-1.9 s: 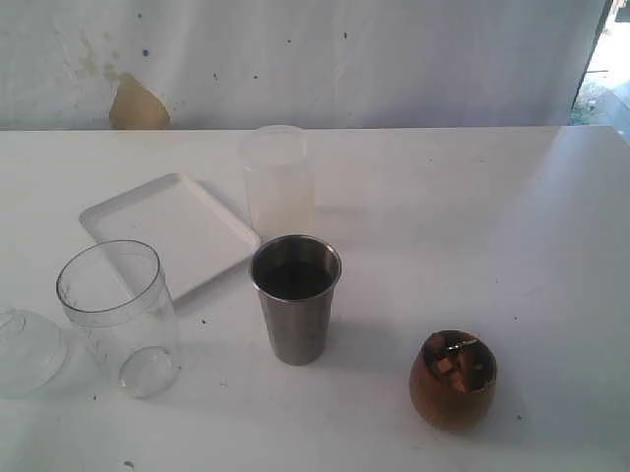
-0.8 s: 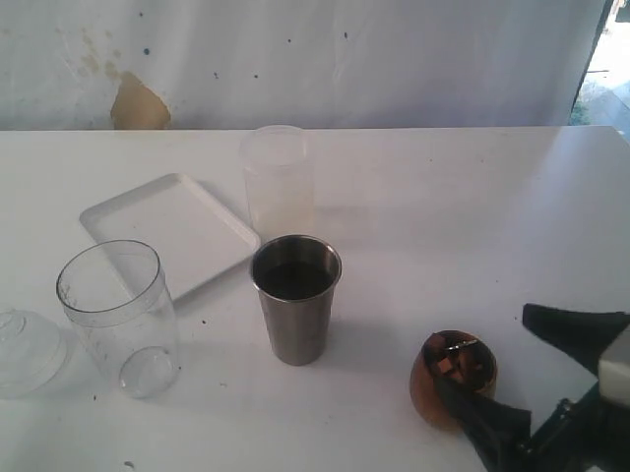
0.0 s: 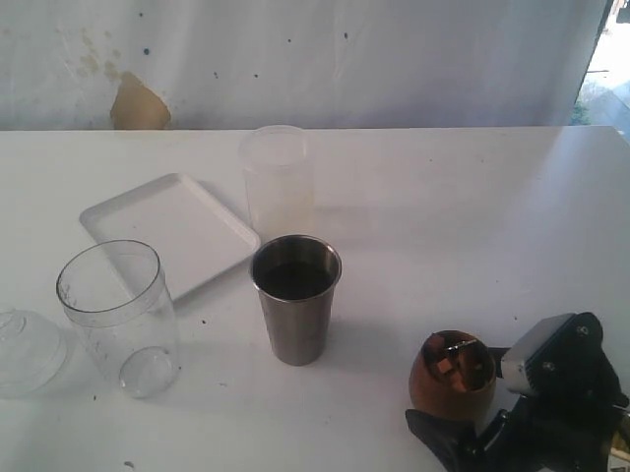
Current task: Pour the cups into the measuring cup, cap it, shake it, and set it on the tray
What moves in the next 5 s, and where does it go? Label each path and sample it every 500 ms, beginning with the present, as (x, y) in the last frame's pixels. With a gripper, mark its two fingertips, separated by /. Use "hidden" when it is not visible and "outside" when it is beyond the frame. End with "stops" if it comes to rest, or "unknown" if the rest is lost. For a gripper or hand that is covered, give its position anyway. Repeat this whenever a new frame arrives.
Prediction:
brown wooden cup: (453, 381) (453, 381) (447, 373) (441, 366) (439, 360) (442, 357) (444, 320) (333, 248) (180, 171) (139, 158) (128, 161)
gold coins and brown cubes: (457, 362) (457, 362) (450, 355) (444, 348) (441, 343) (444, 339) (449, 302) (335, 231) (177, 156) hidden hidden
robot's right gripper: (409, 416)/(476, 357) (399, 405)/(463, 350) (392, 384)/(456, 334) (385, 381)/(447, 333) (381, 374)/(442, 323) (383, 372)/(443, 323) (391, 339)/(439, 306) (348, 215)/(397, 185) (128, 188)/(187, 142) (116, 190)/(161, 131) (111, 209)/(133, 135)

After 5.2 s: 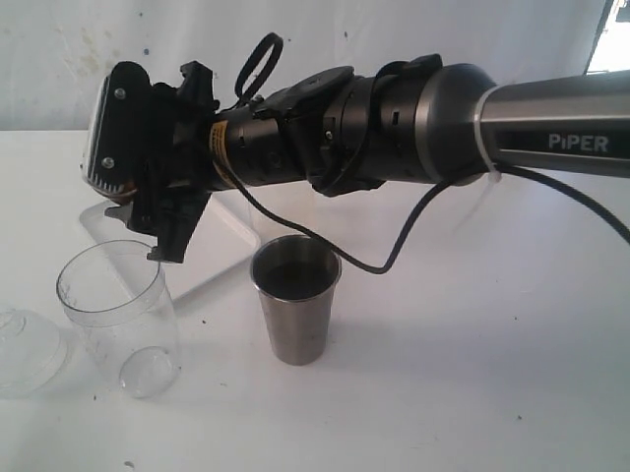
brown wooden cup: (128, 163) (115, 172) (111, 178) (114, 181) (113, 183) (113, 186) (114, 191) (110, 196) (101, 205) (101, 208) (101, 210)
robot's right gripper: (113, 212)/(127, 134) (98, 228)/(91, 144) (121, 213)/(102, 132) (126, 212)/(89, 136) (128, 211)/(86, 138) (130, 209)/(74, 145) (135, 218)/(81, 156) (132, 219)/(74, 161) (134, 213)/(66, 167) (128, 214)/(52, 178) (126, 216)/(49, 182)

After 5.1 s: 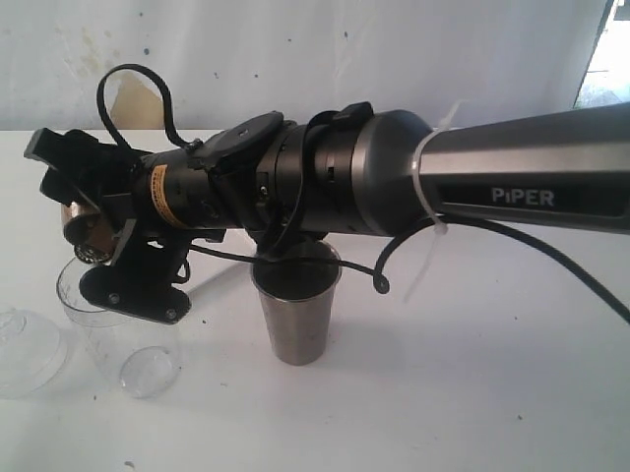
brown wooden cup: (101, 210) (93, 190) (94, 178) (100, 169) (76, 175) (55, 164) (44, 88) (309, 40) (442, 138) (417, 214) (415, 227)
gold coins and brown cubes: (96, 245) (88, 230) (143, 358) stops
robot's right gripper: (128, 215)/(51, 180) (122, 195)/(43, 160) (126, 189)/(45, 159) (129, 181)/(46, 157) (117, 181)/(28, 159) (80, 204)/(23, 129) outside (288, 58)/(352, 33) (406, 173)/(450, 158) (374, 216)/(409, 197) (371, 207)/(421, 184)

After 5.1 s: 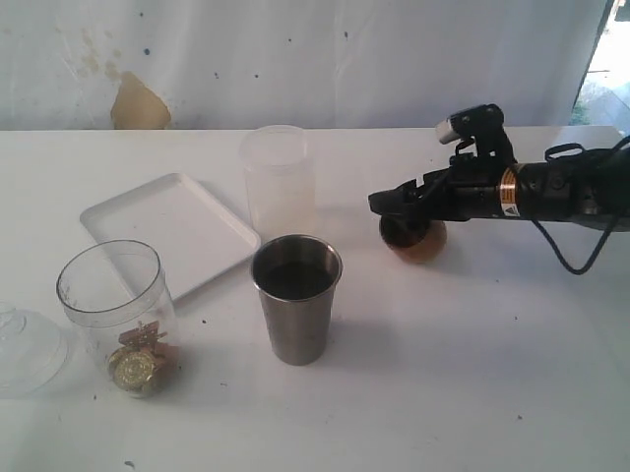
brown wooden cup: (414, 229) (431, 219) (423, 216) (425, 221) (426, 222) (426, 222) hidden hidden hidden (426, 222) (426, 222)
robot's right gripper: (372, 202)/(422, 181) (388, 118)/(449, 98) (387, 72)/(452, 60) (416, 20)/(443, 22) (365, 76)/(376, 75) (276, 248)/(325, 174) (312, 250)/(374, 191) (300, 287)/(355, 225) (294, 325)/(342, 265) (273, 321)/(317, 261) (251, 322)/(292, 260)

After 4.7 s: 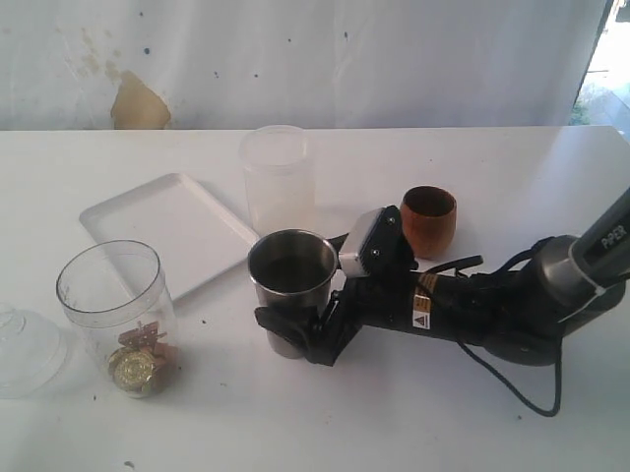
stainless steel cup: (292, 292) (292, 292) (292, 292) (293, 286) (292, 284) (276, 260) (231, 200) (175, 165) (162, 165) (146, 170) (137, 164)
robot's right gripper: (258, 315)/(301, 252) (250, 323)/(292, 261) (246, 317)/(287, 255) (247, 313)/(289, 252) (253, 304)/(284, 258) (242, 294)/(275, 250) (175, 221)/(218, 172) (133, 184)/(178, 139) (121, 190)/(163, 137) (113, 213)/(148, 152) (105, 205)/(133, 134)

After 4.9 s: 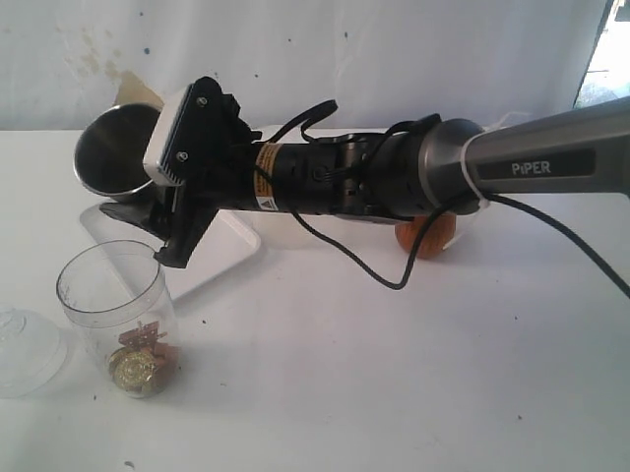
stainless steel cup: (138, 163) (133, 167) (134, 170) (133, 172) (135, 174) (137, 170) (137, 164) (138, 161) (135, 146) (134, 138) (156, 126)
robot's right gripper: (107, 206)/(136, 136) (108, 213)/(128, 137) (113, 214)/(125, 135) (115, 216)/(120, 135) (122, 216)/(122, 136) (125, 205)/(119, 124) (128, 199)/(119, 117) (135, 197)/(119, 118) (132, 180)/(116, 99) (121, 177)/(125, 95) (110, 154)/(157, 100)

